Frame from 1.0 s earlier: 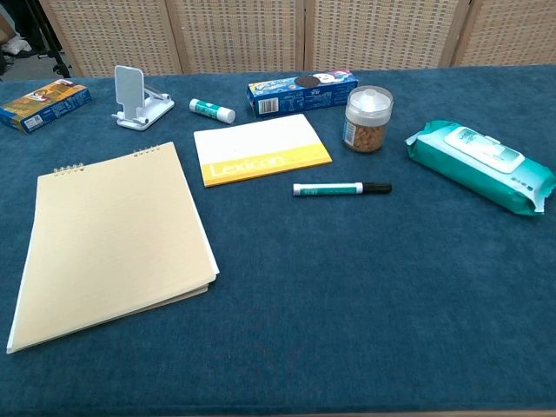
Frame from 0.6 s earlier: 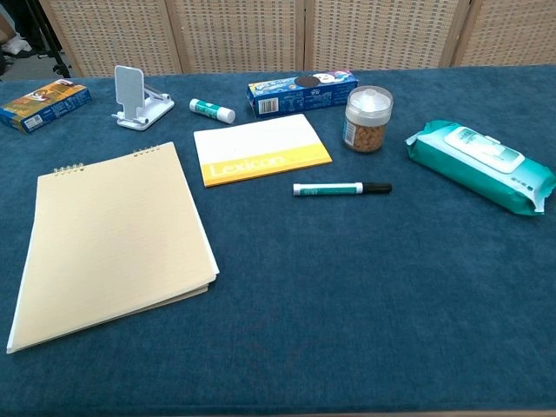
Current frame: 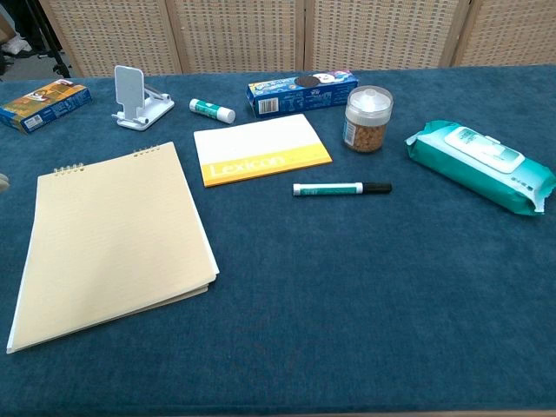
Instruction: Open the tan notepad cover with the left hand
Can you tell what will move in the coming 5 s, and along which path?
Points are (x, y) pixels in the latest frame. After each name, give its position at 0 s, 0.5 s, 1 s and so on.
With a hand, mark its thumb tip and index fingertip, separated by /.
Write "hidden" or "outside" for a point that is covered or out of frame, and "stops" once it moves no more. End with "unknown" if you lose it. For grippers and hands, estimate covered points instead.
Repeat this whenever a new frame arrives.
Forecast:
tan spiral notepad: (110, 240) (110, 240) (110, 240) (110, 240) (110, 240) (114, 236) (114, 235) (108, 245) (94, 270) (82, 287) (62, 249)
left robot hand: (0, 287)/(9, 186) (0, 334)/(58, 235) (0, 343)/(81, 242) (12, 351)/(84, 263) (16, 353)/(85, 270) (22, 345)/(78, 285) (25, 335)/(54, 308) (19, 339)/(25, 329) (4, 363)/(5, 347) (0, 327)/(0, 307) outside

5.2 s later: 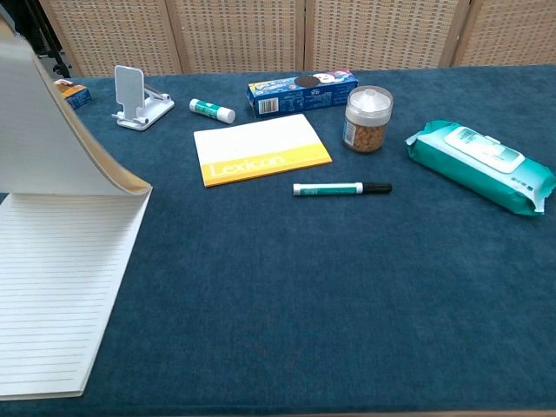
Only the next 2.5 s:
tan spiral notepad: (52, 223) (38, 196) (39, 196) (42, 202) (46, 205) (47, 205)

